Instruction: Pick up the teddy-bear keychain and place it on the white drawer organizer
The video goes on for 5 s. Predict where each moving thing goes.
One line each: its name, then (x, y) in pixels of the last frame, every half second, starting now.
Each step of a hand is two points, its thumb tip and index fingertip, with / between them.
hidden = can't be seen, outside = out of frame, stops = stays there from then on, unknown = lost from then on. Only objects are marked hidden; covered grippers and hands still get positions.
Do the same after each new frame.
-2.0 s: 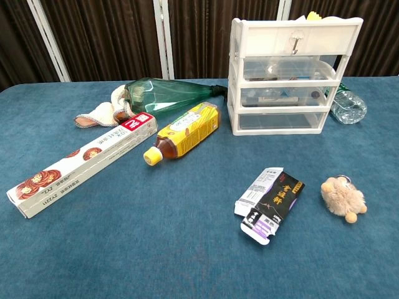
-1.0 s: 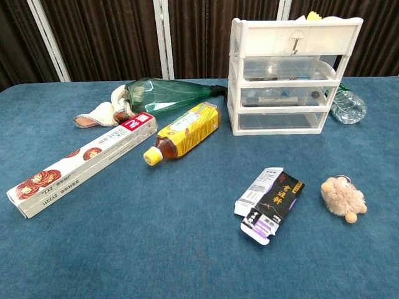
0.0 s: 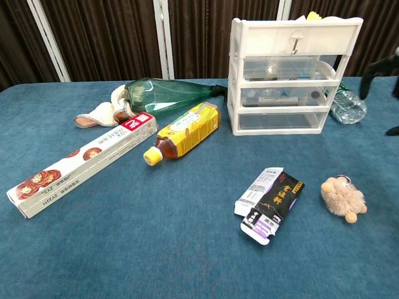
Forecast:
right five-fingered robot hand: (387, 133)/(362, 98) (342, 164)/(325, 135) (329, 173)/(321, 152) (333, 174)/(328, 157) (337, 178)/(333, 163) (337, 178)/(337, 168) (332, 178)/(330, 169) (334, 178)/(334, 174) stops

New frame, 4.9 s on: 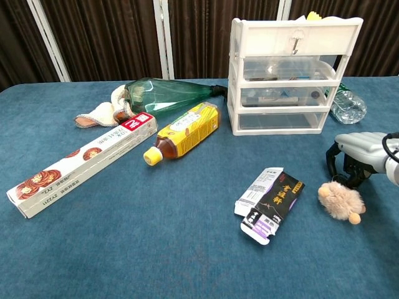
fluffy tan teddy-bear keychain: (342, 200) (340, 198) (325, 163) (316, 127) (303, 104) (291, 86) (279, 83) (284, 85) (287, 87) (294, 78) (291, 78)
right five-fingered robot hand: (334, 178)/(334, 176) (329, 168)/(328, 165) (331, 131)/(330, 127) (324, 83)/(323, 80) (310, 60)/(309, 57) (294, 44)/(294, 41) (291, 44)/(291, 40) (297, 47)/(299, 42) (299, 45)/(302, 35) (301, 37)/(304, 23) (300, 36)/(299, 13)

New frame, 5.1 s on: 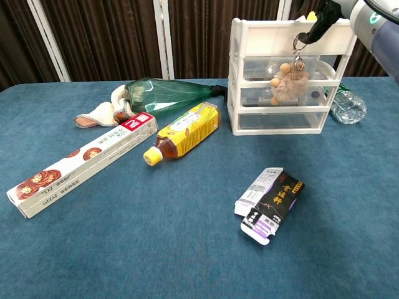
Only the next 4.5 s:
fluffy tan teddy-bear keychain: (291, 78) (296, 80) (302, 85) (300, 81) (298, 82) (298, 84) (293, 86) (286, 93) stops
right five-fingered robot hand: (300, 36)/(298, 11) (305, 38)/(303, 7) (310, 46)/(308, 11) (307, 40)/(305, 4) (306, 43)/(304, 7) (305, 47)/(303, 8) (302, 42)/(300, 1) (303, 38)/(302, 0) (338, 31)/(338, 0) (380, 27)/(382, 0)

